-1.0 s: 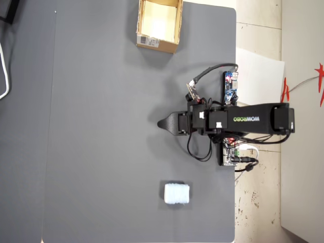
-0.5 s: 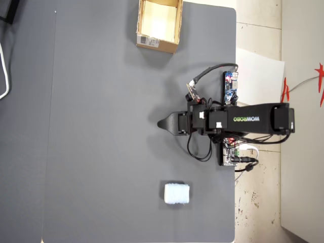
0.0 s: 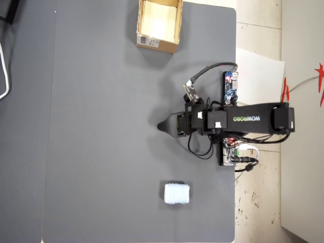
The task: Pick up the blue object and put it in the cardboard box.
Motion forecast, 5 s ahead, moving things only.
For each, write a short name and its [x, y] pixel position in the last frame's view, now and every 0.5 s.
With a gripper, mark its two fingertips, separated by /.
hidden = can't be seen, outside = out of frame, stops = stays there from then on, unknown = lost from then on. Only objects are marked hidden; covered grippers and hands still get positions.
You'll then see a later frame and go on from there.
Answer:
light blue yarn spool: [177, 193] [177, 193] [177, 193] [177, 193] [177, 193] [177, 193] hidden [165, 183] [145, 143] [152, 91] [158, 41]
black robot gripper: [157, 127]/[159, 127] [164, 141]/[166, 141] [162, 169]/[166, 164] [166, 200]/[171, 184] [176, 210]/[178, 186] [177, 206]/[178, 185] [177, 199]/[178, 186] [159, 194]/[165, 180] [138, 147]/[146, 144] [146, 85]/[152, 92] [156, 26]/[160, 43]

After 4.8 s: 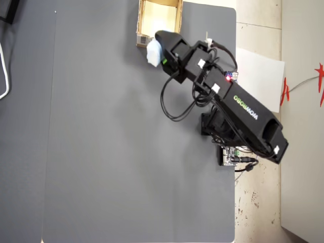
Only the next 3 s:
light blue yarn spool: [158, 50] [158, 28] [157, 16] [156, 10] stops
black robot gripper: [156, 34]/[160, 51] [157, 14]/[159, 32] [155, 5]/[157, 26] [151, 3]/[155, 29] [151, 37]/[155, 56] [152, 79]/[156, 89] [154, 122]/[157, 122]

